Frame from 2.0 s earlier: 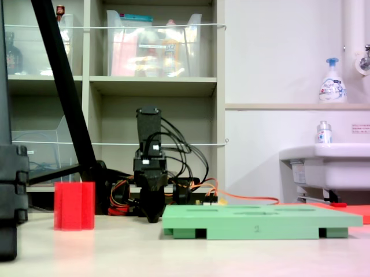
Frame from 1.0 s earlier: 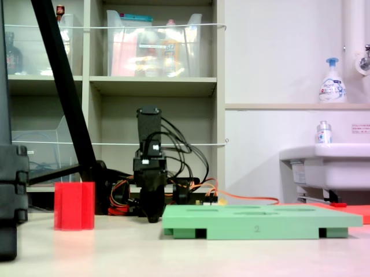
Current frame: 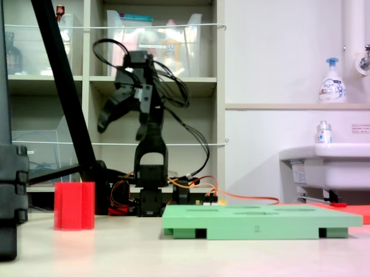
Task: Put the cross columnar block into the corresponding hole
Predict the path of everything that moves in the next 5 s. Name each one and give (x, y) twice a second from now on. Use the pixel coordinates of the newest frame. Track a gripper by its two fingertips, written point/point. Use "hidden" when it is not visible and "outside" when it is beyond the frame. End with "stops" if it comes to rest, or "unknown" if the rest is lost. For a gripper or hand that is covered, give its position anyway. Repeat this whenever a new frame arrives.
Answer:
red cross-shaped block: (74, 206) (74, 206) (74, 206) (74, 205) (76, 201) (110, 177) (186, 169) (230, 170) (246, 181) (254, 185) (257, 188)
black robot gripper: (101, 132)/(139, 140) (52, 137)/(113, 172) (40, 170)/(101, 201) (45, 193)/(97, 208) (54, 189)/(100, 201) (95, 165)/(137, 174) (165, 161)/(211, 164) (205, 164)/(254, 164) (220, 176)/(269, 175) (229, 182)/(277, 178) (232, 186)/(281, 182)

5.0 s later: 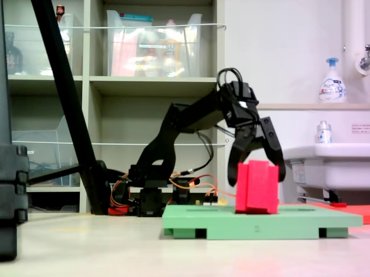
red cross-shaped block: (257, 188) (257, 189) (258, 189) (257, 182) (247, 169) (246, 183) (248, 186) (251, 187) (256, 183) (263, 174) (262, 173)
black robot gripper: (232, 186)/(281, 182) (232, 187)/(281, 183) (232, 186)/(281, 183) (231, 180)/(280, 176) (223, 164)/(271, 160) (223, 175)/(271, 170) (225, 175)/(274, 172) (228, 174)/(277, 173) (233, 169)/(281, 168) (240, 160)/(287, 157) (239, 158)/(287, 155)

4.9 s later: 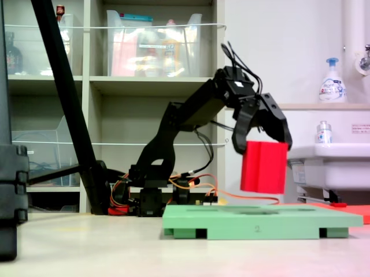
red cross-shaped block: (264, 167) (256, 187) (260, 187) (261, 186) (261, 187) (260, 187) (260, 181) (259, 175) (257, 183) (260, 189) (260, 192)
black robot gripper: (241, 154)/(288, 150) (234, 171)/(283, 170) (239, 172)/(287, 170) (242, 170)/(289, 171) (239, 172)/(288, 170) (238, 173)/(287, 171) (238, 164)/(287, 162) (236, 158)/(285, 156) (234, 167)/(284, 165) (238, 175)/(287, 173) (237, 177)/(286, 176)

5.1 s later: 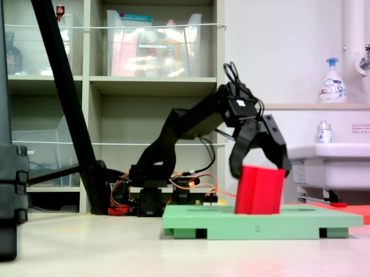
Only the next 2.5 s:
red cross-shaped block: (260, 192) (256, 201) (256, 205) stops
black robot gripper: (236, 178)/(286, 176) (228, 194)/(278, 192) (215, 116)/(268, 133) (180, 12)/(207, 33) (120, 118)/(138, 157) (147, 222)/(149, 221)

